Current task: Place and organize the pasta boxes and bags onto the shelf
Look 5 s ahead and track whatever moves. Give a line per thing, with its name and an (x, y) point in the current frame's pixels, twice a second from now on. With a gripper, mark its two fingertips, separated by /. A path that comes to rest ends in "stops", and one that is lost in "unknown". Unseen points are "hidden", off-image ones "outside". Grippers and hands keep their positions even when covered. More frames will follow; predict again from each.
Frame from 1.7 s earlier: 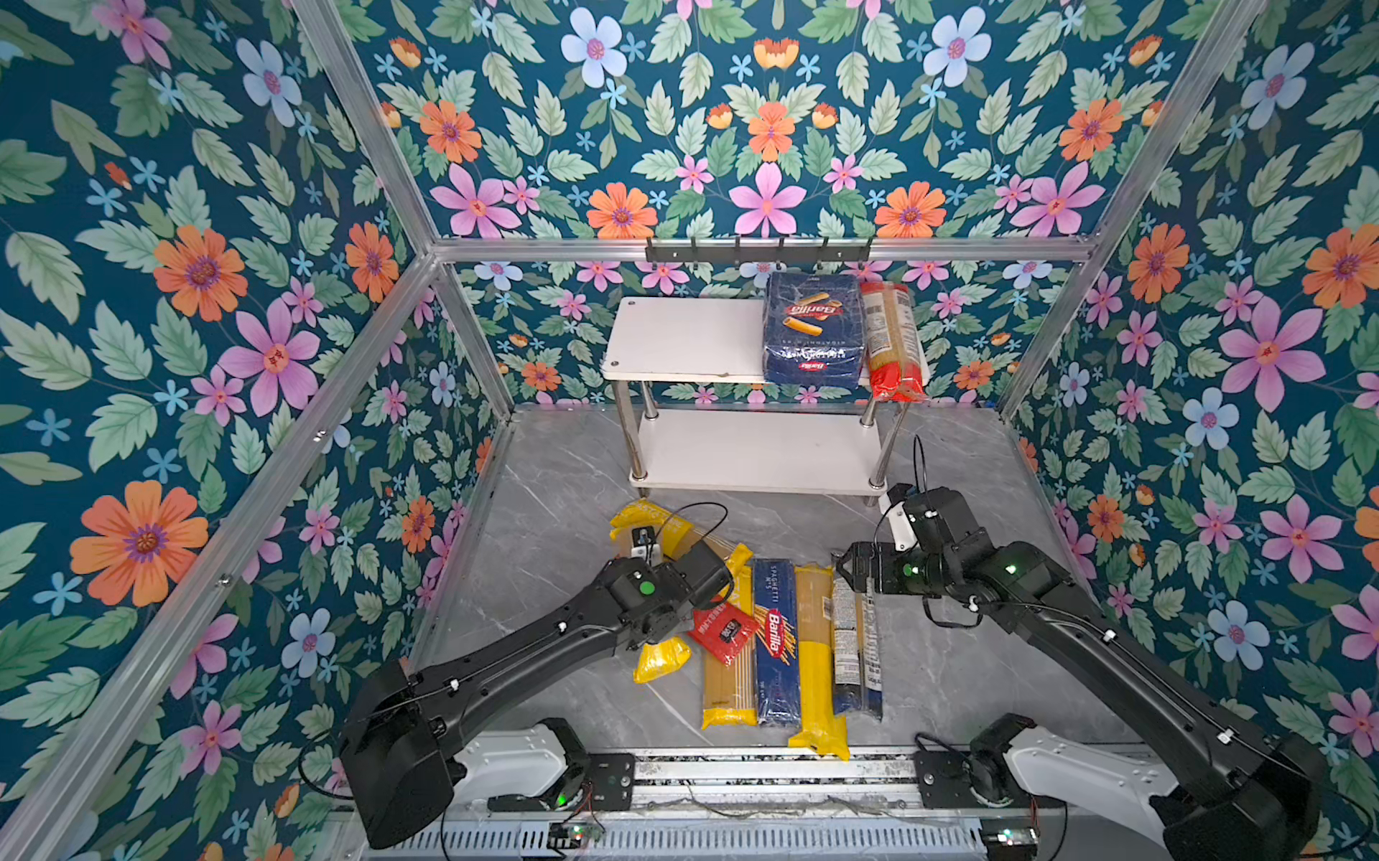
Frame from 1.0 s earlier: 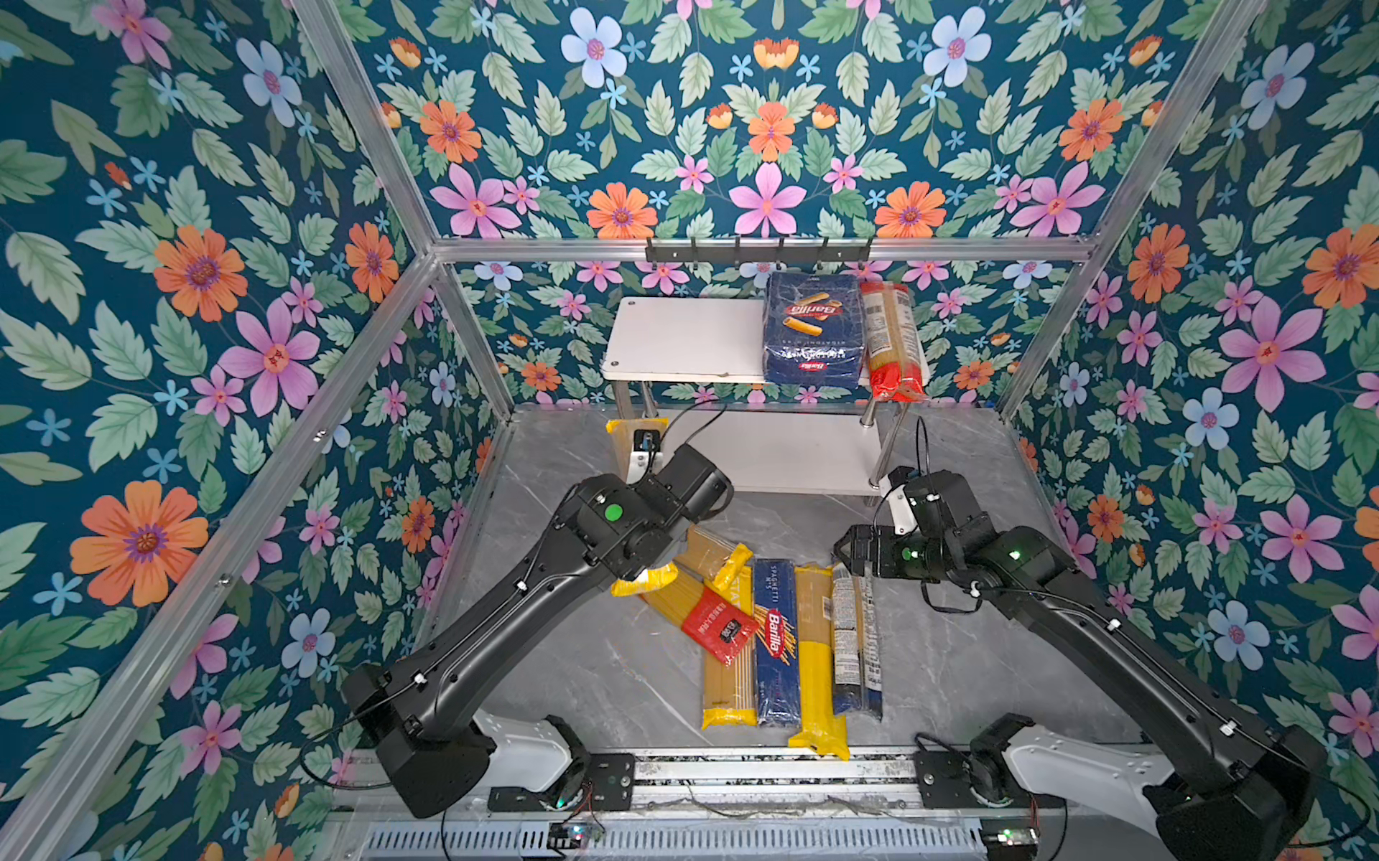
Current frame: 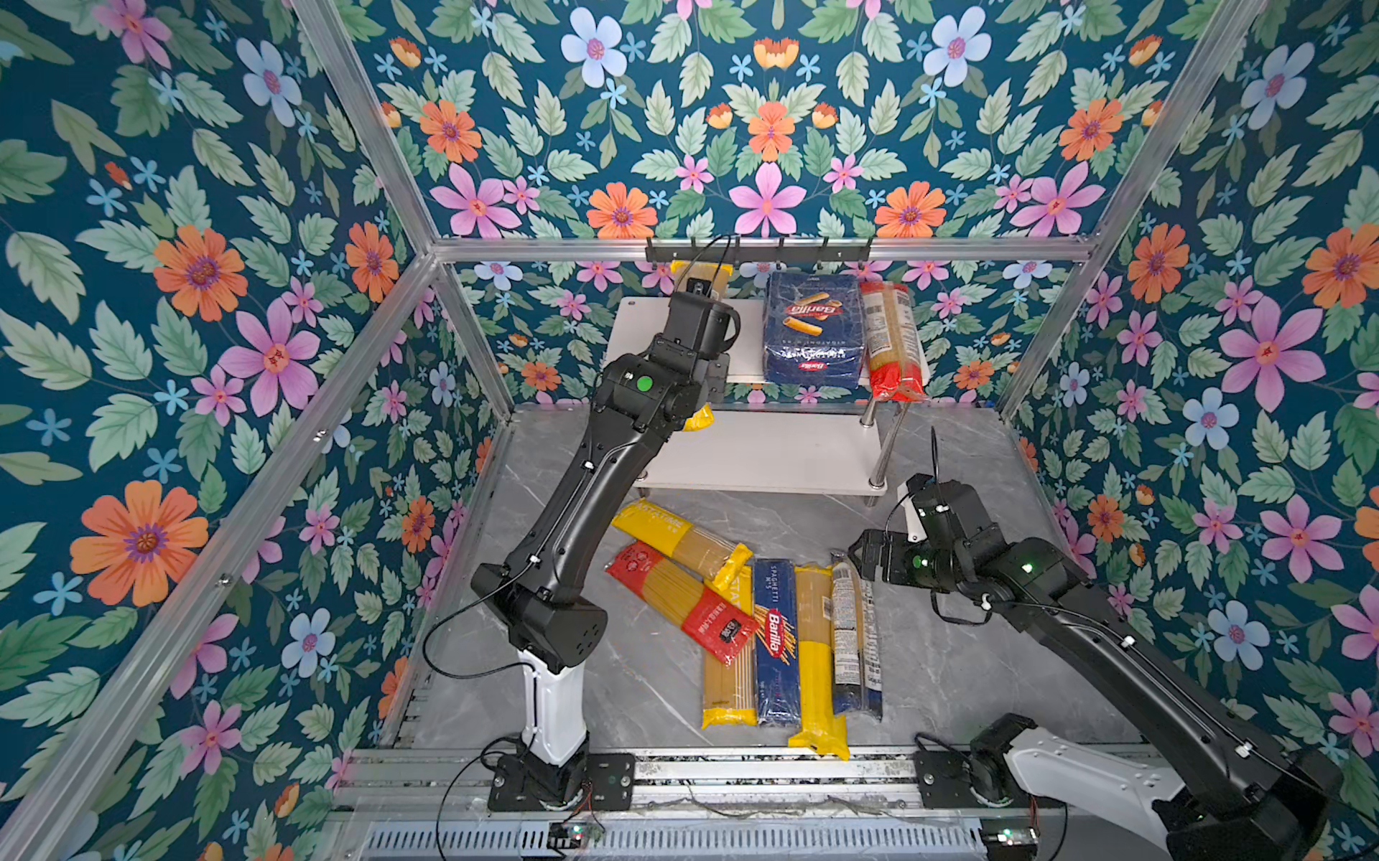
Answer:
yellow spaghetti bag: (698, 342) (714, 324) (724, 323) (730, 334) stops
robot's left gripper: (683, 356)/(701, 359) (699, 323)/(717, 324) (714, 324)/(731, 324) (705, 320)/(745, 319) (696, 308)/(744, 308) (650, 389)/(701, 385) (623, 495)/(674, 488) (609, 580)/(662, 567) (625, 619)/(672, 601) (664, 625)/(712, 609) (681, 627)/(726, 612)
robot's right gripper: (851, 552)/(905, 559) (855, 541)/(911, 550) (859, 543)/(916, 551) (858, 543)/(915, 550) (863, 540)/(921, 548) (858, 556)/(914, 565) (819, 577)/(877, 580) (791, 597)/(850, 595) (799, 608)/(858, 606) (815, 616)/(874, 615) (842, 617)/(900, 619)

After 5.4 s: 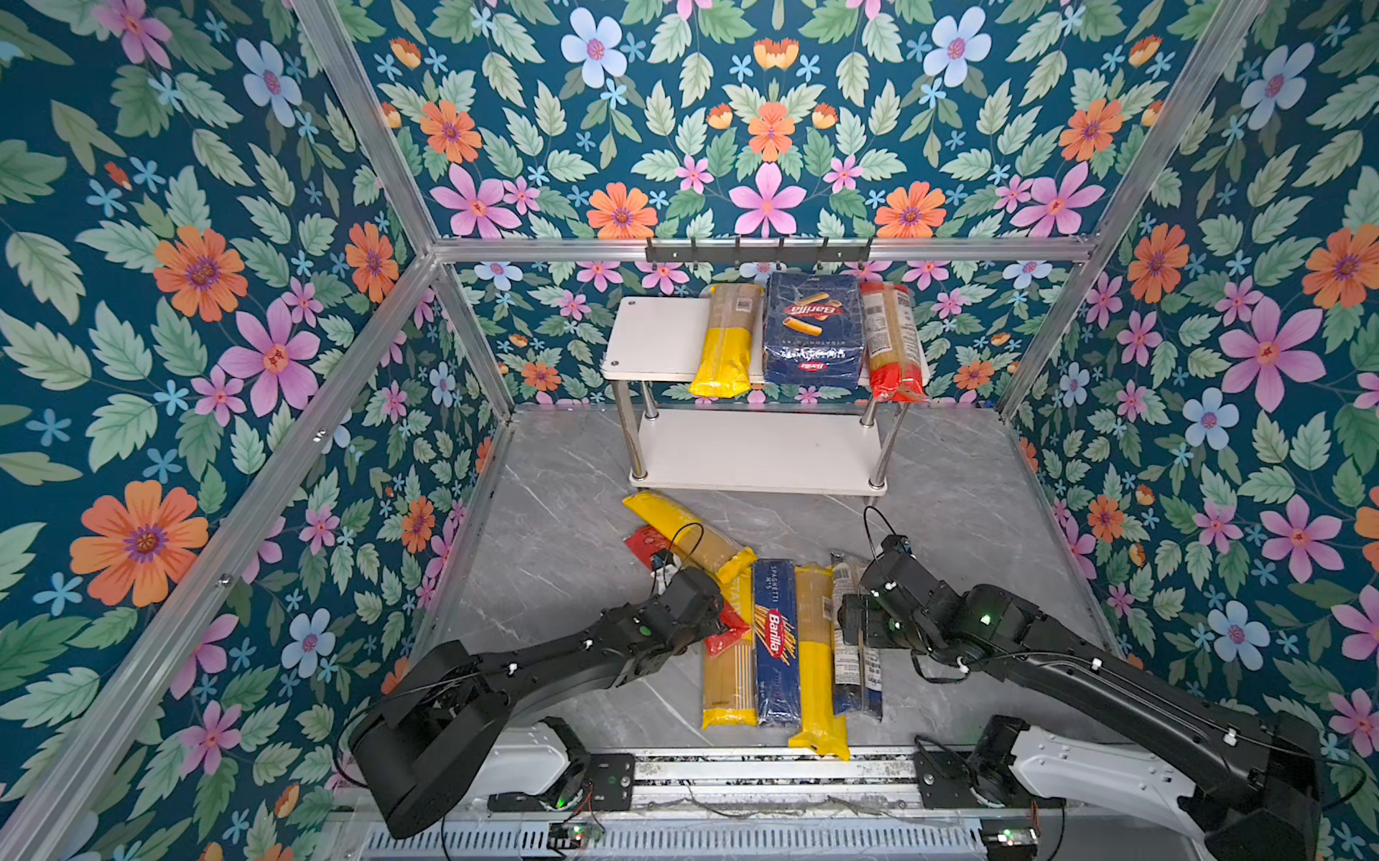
red spaghetti bag: (685, 590) (670, 609) (670, 609) (670, 608) (668, 606) (664, 598) (653, 610) (646, 580) (643, 522) (644, 462) (657, 395)
robot's left gripper: (697, 616)/(713, 610) (642, 644)/(678, 631) (637, 648)/(690, 633) (647, 651)/(701, 638) (644, 654)/(693, 646) (653, 635)/(670, 631) (652, 645)/(666, 643) (640, 632)/(655, 630) (638, 565)/(655, 564) (634, 498)/(652, 498) (636, 387)/(653, 387)
robot's right gripper: (840, 616)/(898, 618) (831, 616)/(889, 616) (832, 619)/(889, 619) (839, 620)/(895, 622) (848, 621)/(904, 623) (849, 619)/(905, 621) (841, 609)/(897, 611) (835, 592)/(891, 595) (835, 576)/(892, 577) (844, 557)/(902, 558) (853, 543)/(911, 546)

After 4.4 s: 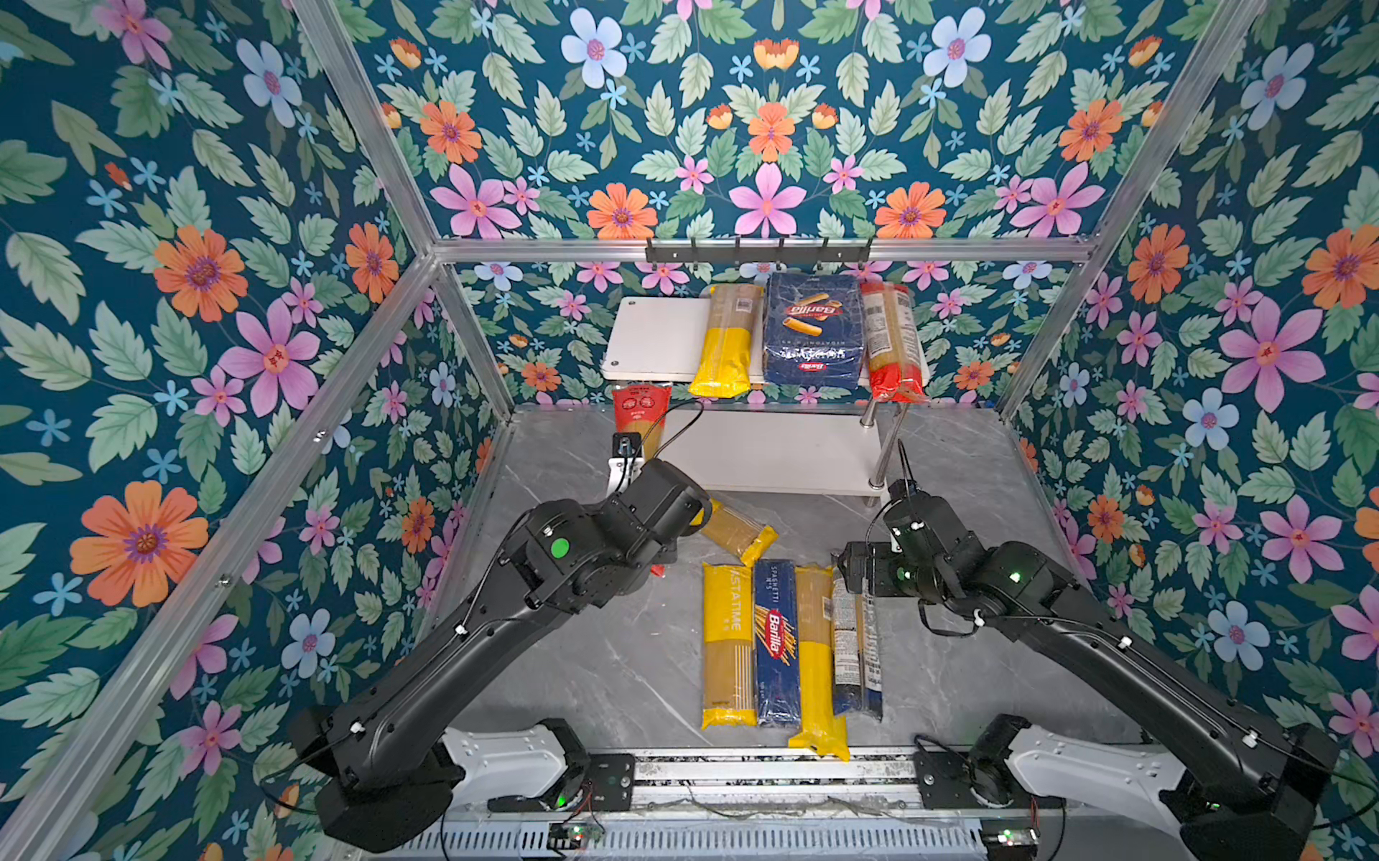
red spaghetti bag: (640, 480) (653, 413) (667, 345) (676, 322) (680, 333) (680, 338) (677, 338) stops
robot's left gripper: (633, 518)/(651, 517) (632, 417)/(650, 417) (644, 348)/(661, 348) (661, 346)/(676, 347) (638, 332)/(693, 333) (622, 334)/(687, 335) (631, 398)/(675, 396) (634, 412)/(673, 410) (616, 405)/(657, 403) (569, 439)/(637, 432) (574, 545)/(635, 532)
robot's right gripper: (841, 561)/(899, 562) (848, 547)/(906, 548) (856, 537)/(914, 540) (854, 534)/(912, 538) (855, 533)/(914, 537) (862, 536)/(921, 541) (866, 544)/(924, 551) (870, 555)/(929, 564) (868, 554)/(928, 563) (854, 559)/(913, 564) (815, 590)/(871, 588)

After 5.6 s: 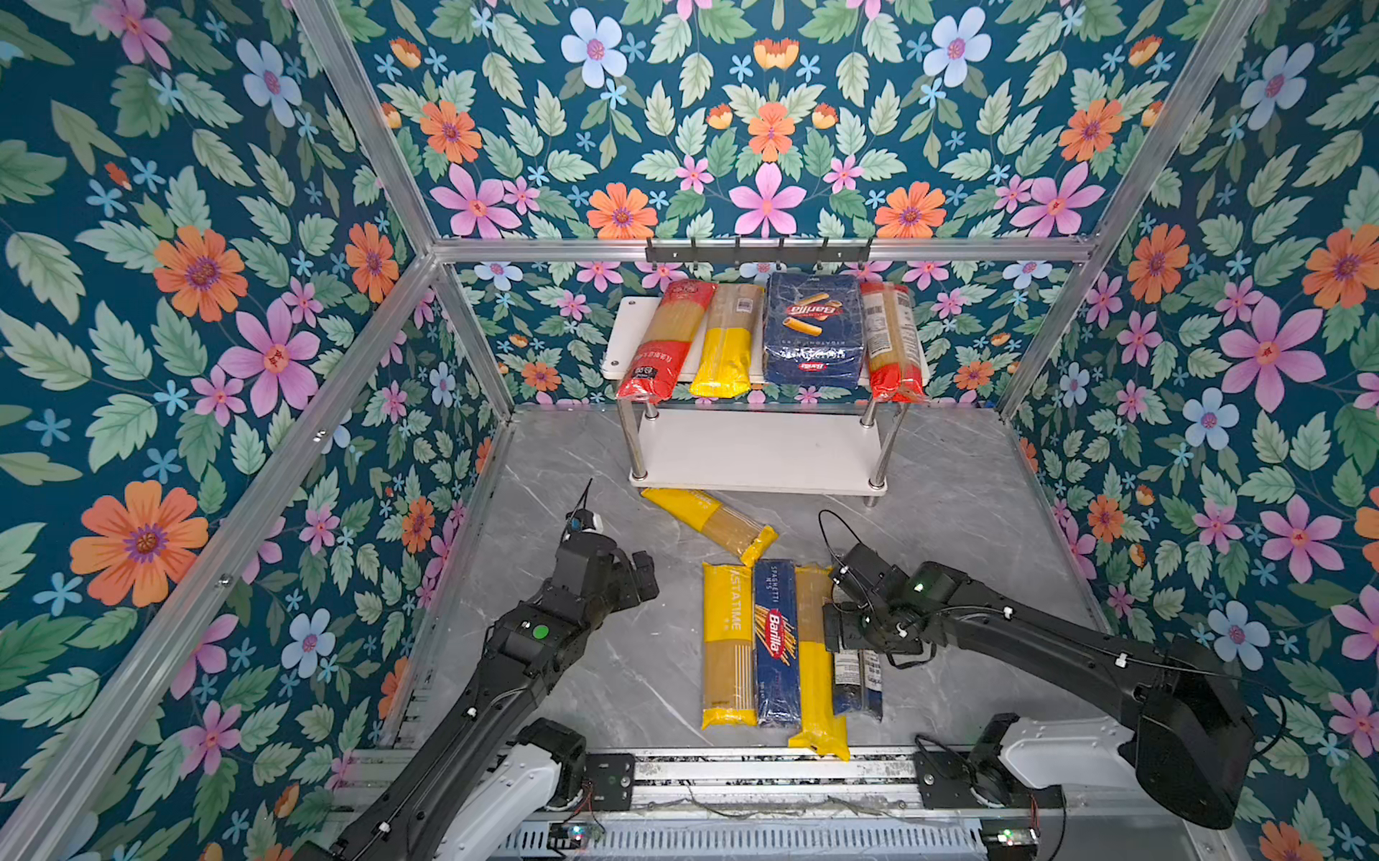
robot's left gripper: (599, 576)/(652, 562) (619, 579)/(668, 565) (655, 579)/(705, 573) (709, 585)/(758, 588) (717, 585)/(767, 589) (704, 591)/(754, 596) (694, 596)/(744, 599) (687, 599)/(737, 603) (684, 599)/(735, 601) stops
robot's right gripper: (828, 637)/(885, 639) (837, 653)/(894, 659) (834, 661)/(890, 668) (837, 666)/(893, 674) (837, 667)/(893, 675) (851, 675)/(908, 686) (856, 683)/(914, 694) (864, 690)/(899, 695) (870, 685)/(893, 689) (863, 676)/(885, 678) (857, 654)/(879, 656)

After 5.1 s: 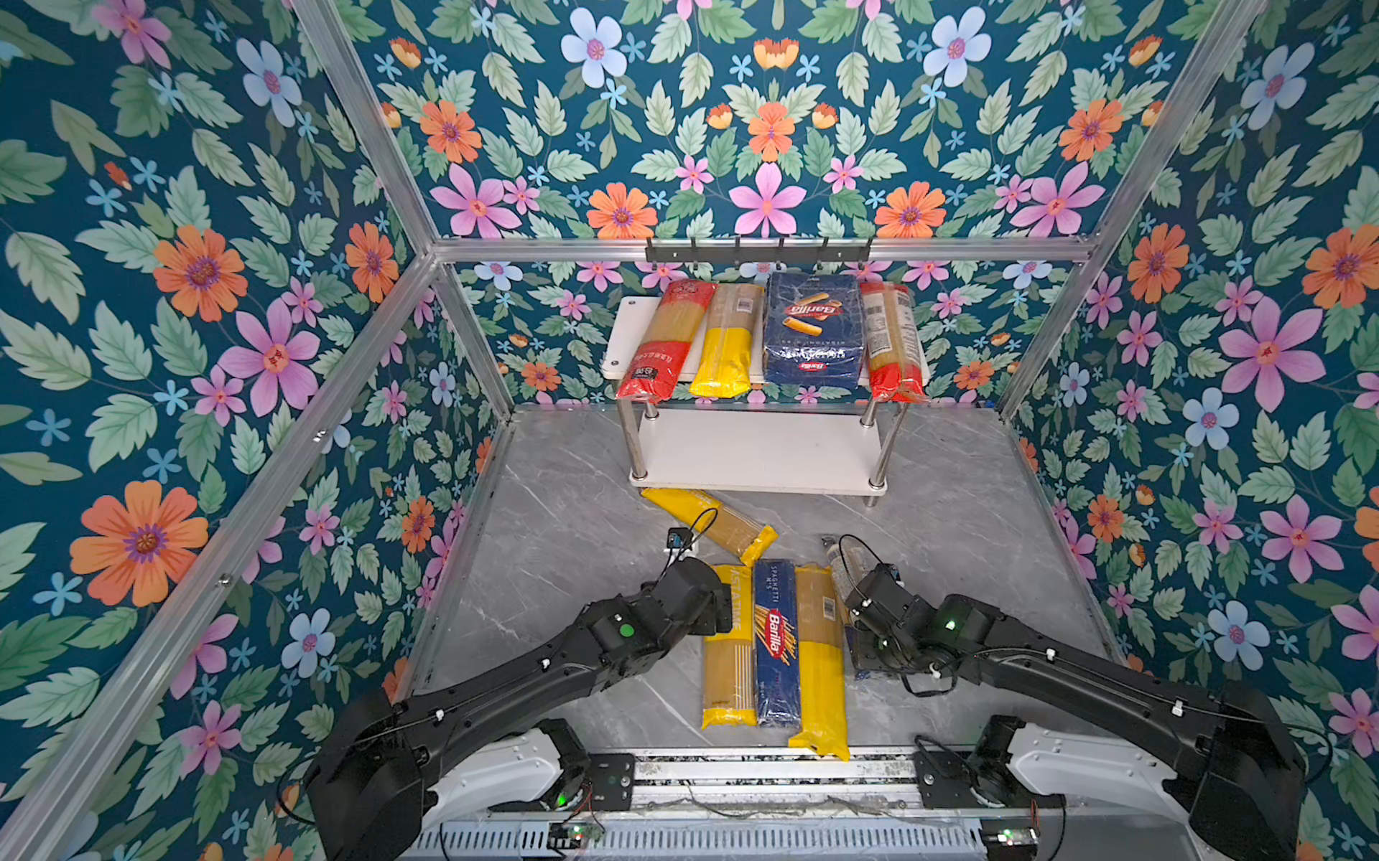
navy and clear spaghetti bag: (855, 605) (839, 594) (831, 587) (825, 583) (819, 575) (813, 559) (810, 530) (808, 492) (805, 467) (815, 456) (826, 450)
robot's left gripper: (678, 592)/(729, 594) (676, 583)/(728, 586) (667, 585)/(720, 587) (669, 579)/(721, 581) (672, 568)/(726, 570) (671, 557)/(726, 560) (673, 540)/(730, 543) (676, 522)/(735, 527) (661, 512)/(719, 517) (635, 512)/(692, 514) (627, 513)/(685, 515)
robot's right gripper: (855, 648)/(877, 650) (844, 626)/(866, 626) (829, 625)/(849, 626) (822, 623)/(839, 628) (825, 614)/(838, 622) (825, 589)/(836, 597) (820, 561)/(830, 568) (815, 510)/(826, 516) (815, 490)/(829, 493) (818, 475)/(831, 478) (832, 474)/(846, 477)

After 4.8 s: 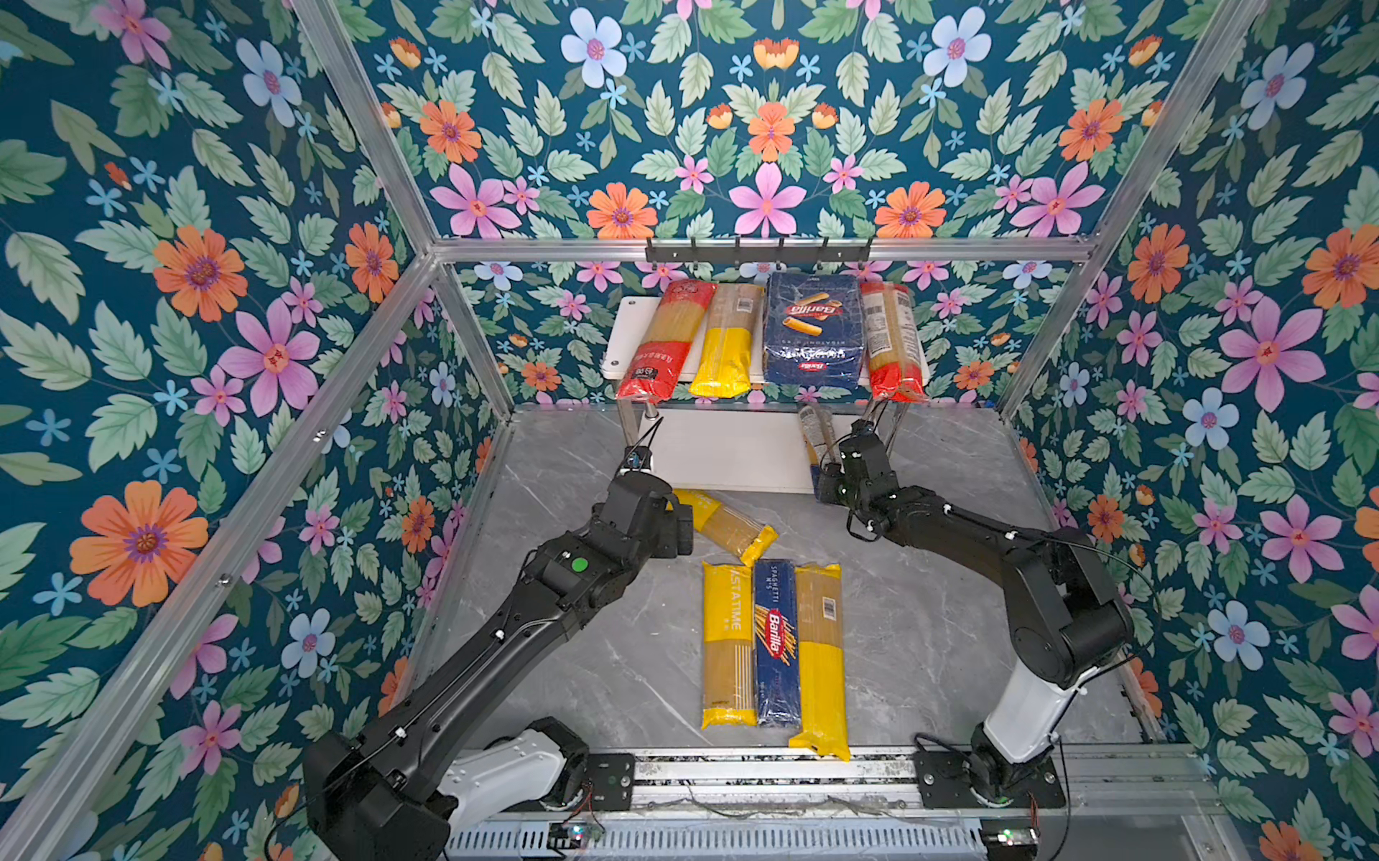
robot's left gripper: (630, 512)/(687, 514) (625, 513)/(683, 515) (625, 514)/(683, 516) (621, 518)/(679, 519) (612, 529)/(672, 530) (604, 554)/(663, 552) (605, 583)/(662, 575) (619, 597)/(672, 587) (644, 603)/(692, 594) (685, 618)/(732, 618) (690, 618)/(737, 619)
robot's right gripper: (827, 473)/(841, 476) (834, 472)/(848, 475) (831, 477)/(856, 483) (827, 486)/(861, 493) (817, 502)/(868, 511) (823, 528)/(875, 537) (818, 593)/(872, 598) (805, 653)/(861, 652) (800, 693)/(858, 690) (821, 702)/(880, 703) (820, 708)/(879, 708)

